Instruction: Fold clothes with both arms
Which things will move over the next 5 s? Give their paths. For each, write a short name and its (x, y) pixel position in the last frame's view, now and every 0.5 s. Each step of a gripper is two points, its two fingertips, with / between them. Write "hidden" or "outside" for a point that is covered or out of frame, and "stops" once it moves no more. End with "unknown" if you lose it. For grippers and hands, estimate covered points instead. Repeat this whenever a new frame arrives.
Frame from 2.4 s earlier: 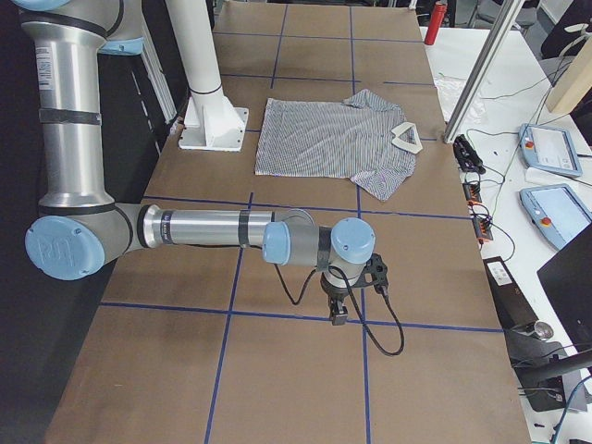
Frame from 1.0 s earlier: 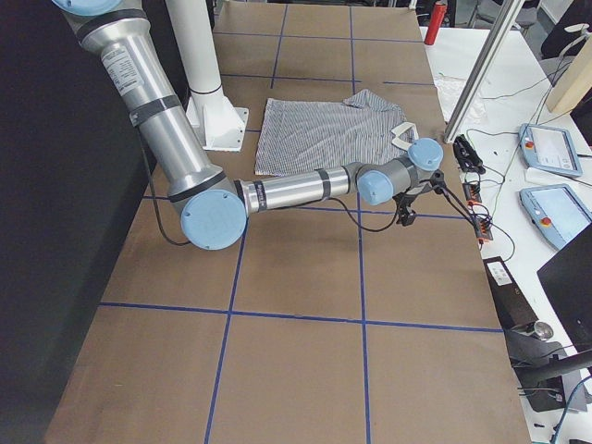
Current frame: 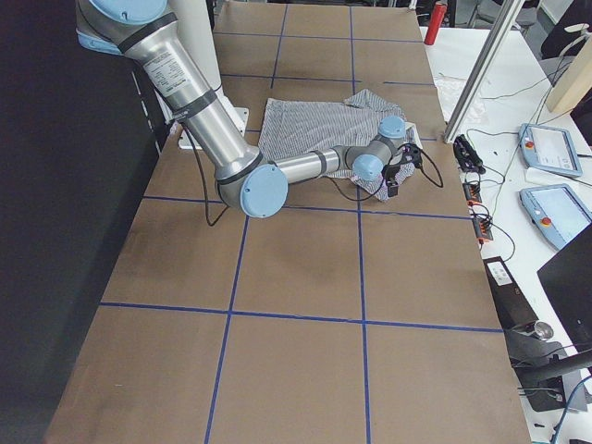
robot's right gripper: (384, 177)/(390, 196) (383, 184)/(389, 202) (381, 188)/(386, 204) (383, 191)/(385, 198) (385, 183)/(385, 184) (387, 150)/(387, 150) (376, 135)/(376, 135) (372, 132)/(377, 142) (381, 126)/(388, 142) (381, 139)/(388, 156) (371, 147)/(377, 164)

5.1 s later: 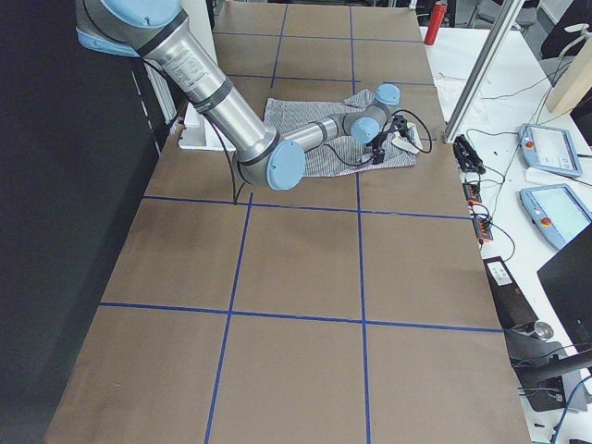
robot's left gripper: outside outside outside outside (371, 22)/(371, 30) (368, 62)/(370, 71) (365, 82)/(368, 91) (365, 88)/(368, 97) (367, 91)/(369, 98) (372, 97)/(373, 97) (379, 105)/(379, 105)
robot's right gripper: (368, 147)/(374, 164) (358, 144)/(365, 161) (350, 133)/(356, 149) (347, 118)/(353, 136) (362, 120)/(365, 136) (377, 144)/(383, 161) (380, 149)/(386, 167) (380, 149)/(386, 166) (380, 148)/(386, 166) (379, 149)/(385, 166) (378, 153)/(384, 171)

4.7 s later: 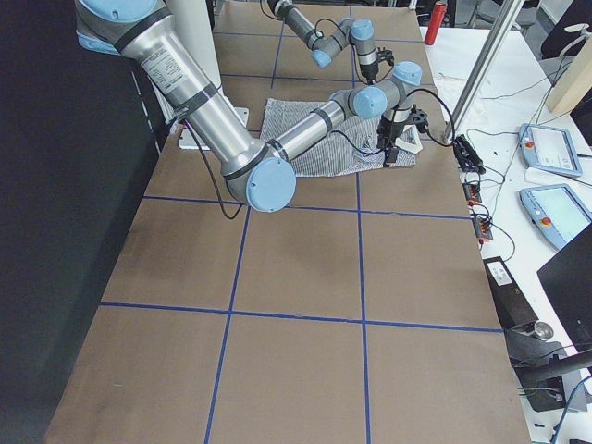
robot's left gripper: (375, 99)/(375, 99) (379, 110)/(379, 111) (376, 109)/(381, 114) (355, 87)/(360, 94) (344, 69)/(347, 75) (337, 70)/(339, 76) stops
robot's right gripper: (379, 149)/(385, 167) (377, 157)/(383, 175) (373, 159)/(379, 177) (335, 146)/(336, 165) (308, 137)/(305, 155) (289, 155)/(285, 171) (275, 160)/(270, 175) (271, 161)/(265, 176) (268, 163)/(263, 176) (265, 167)/(261, 176) (263, 167)/(263, 168)

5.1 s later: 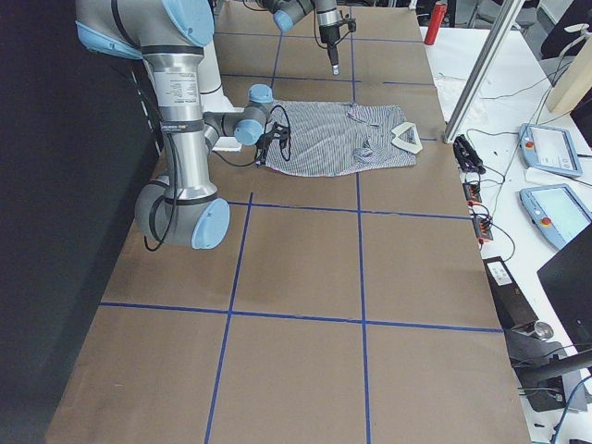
robot's left gripper: (334, 70)/(336, 76) (300, 83)/(305, 90) (273, 91)/(279, 101) (270, 92)/(277, 102) (271, 94)/(276, 105) (270, 95)/(276, 104) (272, 99)/(274, 104) (271, 99)/(272, 99) (266, 83)/(266, 84) (254, 73)/(254, 73) (274, 71)/(274, 71)
robot's right gripper: (264, 164)/(264, 164) (271, 155)/(270, 156) (274, 151)/(274, 152) (275, 150)/(275, 150) (275, 149)/(275, 149) (277, 149)/(276, 149) (277, 149)/(277, 149) (276, 149)/(276, 149) (264, 148)/(264, 148) (248, 146)/(248, 146) (287, 145)/(287, 146)

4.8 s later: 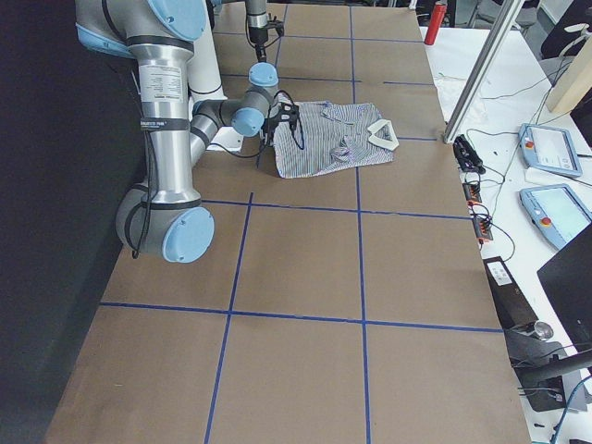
striped polo shirt: (326, 136) (334, 136) (343, 135) (352, 135) (352, 135) (352, 136) (352, 136) (352, 136) (349, 139) (345, 142) (335, 148)
robot's left gripper: (263, 72)/(263, 72) (304, 67)/(305, 67) (341, 76)/(341, 76) (363, 83)/(363, 83) (366, 86)/(366, 87) (363, 80)/(369, 87) (359, 78)/(366, 86) (358, 78)/(364, 85) (357, 79)/(364, 85) (355, 81)/(361, 87) (348, 83)/(354, 89)
robot's right gripper: (270, 145)/(270, 146) (330, 145)/(331, 146) (379, 151)/(379, 152) (391, 154)/(392, 154) (389, 152)/(389, 153) (373, 149)/(376, 161) (342, 159)/(342, 178) (331, 163)/(331, 180) (331, 166)/(331, 176) (327, 171)/(327, 171) (292, 179)/(292, 179)

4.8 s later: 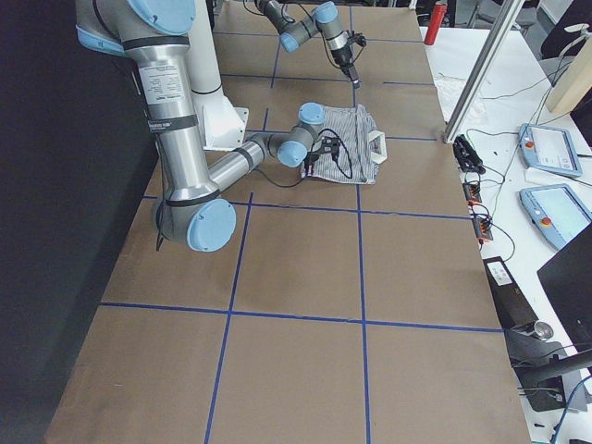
striped polo shirt: (341, 145) (319, 156) (296, 166) (295, 166) (295, 166) (295, 166) (295, 166) (295, 166) (303, 159) (312, 151) (321, 143)
robot's left gripper: (351, 82)/(357, 88) (341, 83)/(347, 89) (331, 88)/(335, 94) (304, 102)/(311, 109) (293, 109)/(302, 118) (293, 115)/(302, 124) (291, 117)/(299, 125) (292, 120)/(296, 124) (295, 121)/(295, 121) (314, 112)/(314, 112) (341, 102)/(341, 102)
robot's right gripper: (306, 176)/(306, 176) (257, 181)/(257, 181) (241, 168)/(240, 177) (262, 151)/(261, 171) (275, 142)/(275, 164) (278, 140)/(277, 162) stops

